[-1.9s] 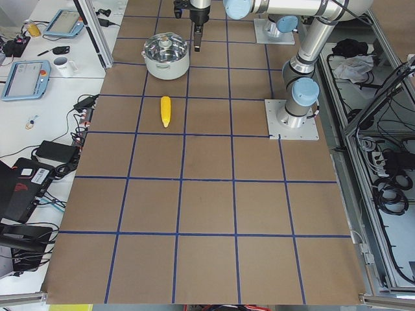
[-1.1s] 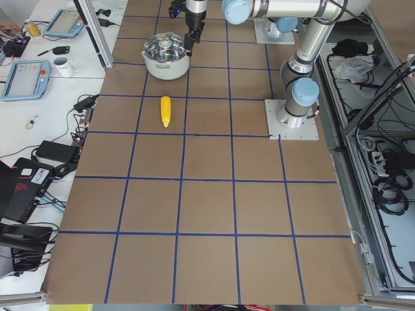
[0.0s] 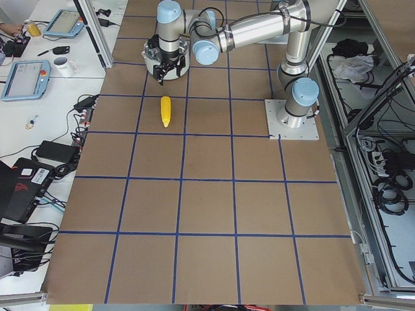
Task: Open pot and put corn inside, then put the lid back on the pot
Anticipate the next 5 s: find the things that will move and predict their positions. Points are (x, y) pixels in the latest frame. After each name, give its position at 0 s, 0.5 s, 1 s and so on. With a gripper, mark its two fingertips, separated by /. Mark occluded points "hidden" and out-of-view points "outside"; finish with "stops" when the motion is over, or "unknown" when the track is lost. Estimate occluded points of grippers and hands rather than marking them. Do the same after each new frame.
yellow corn cob: (166, 111) (166, 111) (166, 111) (166, 111) (166, 111) (166, 112) (166, 113) (167, 113) (164, 107) (160, 98) (159, 71)
glass pot lid: (165, 46) (165, 46) (165, 46) (165, 46) (165, 46) (165, 46) (165, 46) (165, 46) (168, 35) (172, 20) hidden
robot's left gripper: (161, 87)/(177, 79) (160, 97)/(176, 90) (156, 104)/(172, 99) (157, 109)/(173, 105) (158, 111)/(174, 107) (159, 112)/(175, 108) (160, 113)/(175, 109) (161, 114)/(174, 110) (162, 112)/(170, 110) (157, 100)/(164, 99) (152, 69)/(159, 69)
robot's right gripper: outside outside outside (169, 22)/(170, 13) (164, 38)/(166, 29) (163, 43)/(165, 34) (164, 46)/(165, 37) (165, 46)/(166, 41) (165, 41)/(165, 36) (170, 19)/(171, 14) outside

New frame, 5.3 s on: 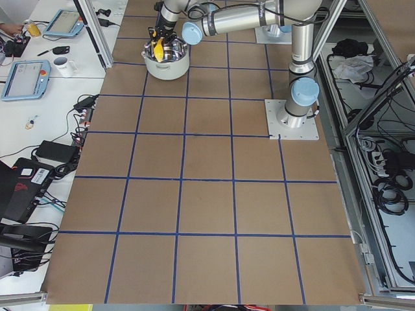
yellow corn cob: (159, 49) (160, 50) (162, 51) (164, 52) stops
robot's left gripper: (154, 50)/(160, 51) (159, 42)/(165, 43) (161, 47)/(166, 48) (159, 46)/(170, 45) (158, 37)/(173, 35) (157, 49)/(171, 41) (172, 54)/(181, 41) (184, 57)/(188, 44) (188, 59)/(191, 46) stops
robot's right gripper: outside outside outside outside outside outside (168, 17)/(169, 13) (166, 36)/(167, 31) (164, 39)/(166, 35) (163, 42)/(165, 37) (163, 45)/(165, 40)

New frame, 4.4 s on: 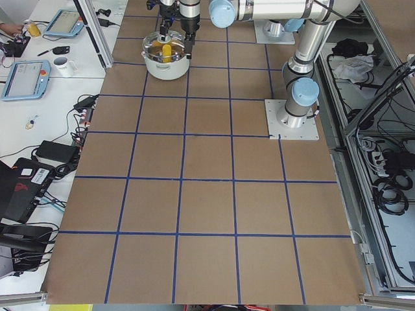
robot's right gripper: (163, 41)/(165, 36) (163, 44)/(166, 40) (163, 44)/(165, 39) (163, 44)/(166, 39) (164, 44)/(166, 40) (164, 44)/(165, 40) (164, 45)/(166, 40) (164, 46)/(166, 39) (165, 36)/(169, 27) (180, 2)/outside outside

